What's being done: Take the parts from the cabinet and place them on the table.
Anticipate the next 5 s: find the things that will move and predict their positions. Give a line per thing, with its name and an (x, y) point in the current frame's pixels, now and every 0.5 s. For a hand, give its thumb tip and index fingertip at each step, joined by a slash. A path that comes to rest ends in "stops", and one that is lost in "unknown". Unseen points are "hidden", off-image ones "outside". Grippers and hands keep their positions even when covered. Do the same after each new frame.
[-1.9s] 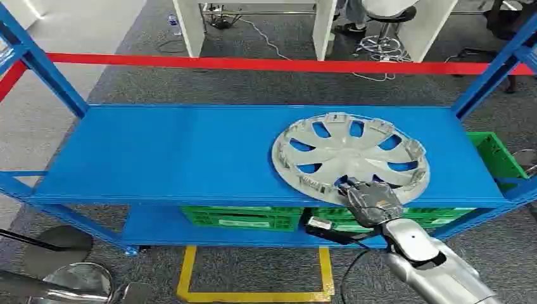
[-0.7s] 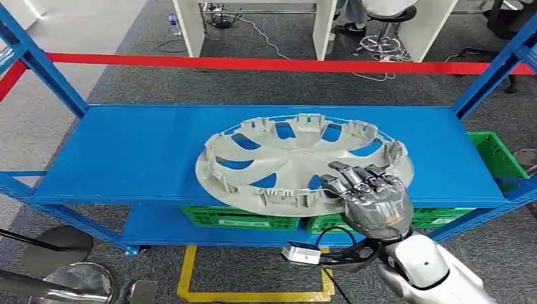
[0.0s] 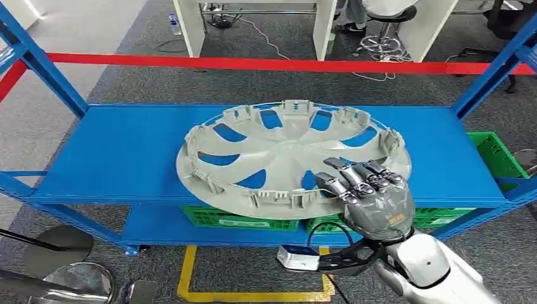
right robot hand: (333, 202)/(317, 181) (335, 199)/(319, 180) (338, 198)/(322, 179) (338, 198)/(322, 178) (336, 197)/(321, 176) (336, 197)/(320, 175) (335, 197)/(319, 175) (335, 195)/(320, 174) (335, 194)/(322, 173) (336, 192)/(323, 172) (332, 191)/(319, 170)

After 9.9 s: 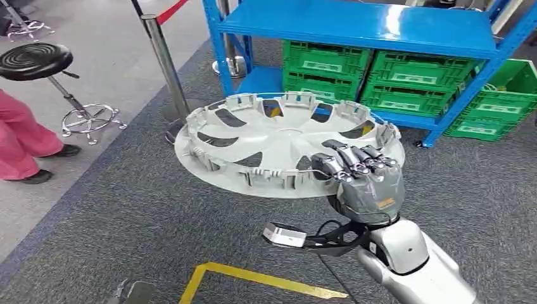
grey plastic hubcap: (290, 145) (295, 142) (297, 136) (300, 131) (304, 129) (307, 129) (309, 127) (307, 125) (309, 124) (327, 129) (352, 133)
right robot hand: (327, 183)/(314, 163) (331, 182)/(318, 162) (336, 181)/(322, 159) (341, 179)/(327, 157) (346, 178)/(332, 155) (350, 178)/(336, 155) (352, 177)/(339, 155) (351, 175)/(338, 153) (353, 175)/(340, 152) (367, 181)/(355, 158) (388, 188)/(377, 165)

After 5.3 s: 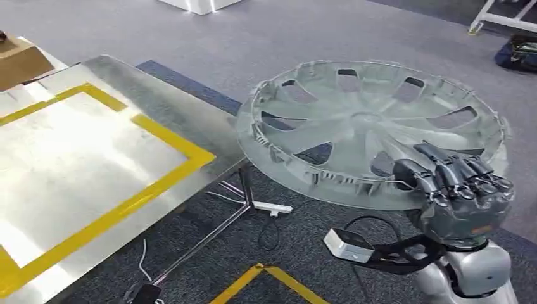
grey plastic hubcap: (373, 135) (453, 166) (503, 185) (501, 174) (464, 168) (416, 170) (396, 177) (389, 184) (371, 191) (376, 190) (387, 182)
right robot hand: (405, 193)/(396, 170) (495, 244)/(494, 218) outside outside outside (451, 233)/(453, 210) (425, 228)/(427, 207) (421, 230)/(420, 210) (401, 233)/(402, 212) (395, 232)/(397, 213) (391, 222)/(392, 203)

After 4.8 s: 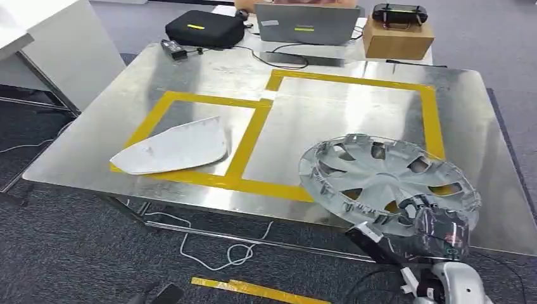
grey plastic hubcap: (390, 186) (383, 176) (370, 181) (361, 185) (357, 189) (352, 192) (352, 194) (354, 194) (356, 195) (344, 186) (360, 177)
right robot hand: (398, 228)/(402, 209) (382, 212)/(377, 194) (362, 222)/(361, 183) (353, 226)/(360, 176) (360, 221)/(381, 175) (367, 216)/(403, 173) (372, 215)/(414, 174) (375, 215)/(418, 175) (378, 216)/(422, 175) (376, 218)/(420, 175) (375, 220)/(417, 176)

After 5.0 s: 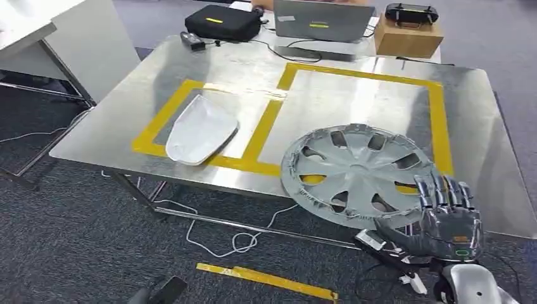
grey plastic hubcap: (360, 177) (353, 157) (361, 142) (357, 125) (366, 111) (353, 93) (352, 79) (346, 65) (347, 52) (340, 38) (342, 34)
right robot hand: (375, 220)/(417, 176) (374, 222)/(415, 179) (378, 227)/(420, 185) (401, 244)/(447, 208) (417, 289)/(438, 262) outside outside outside outside outside outside

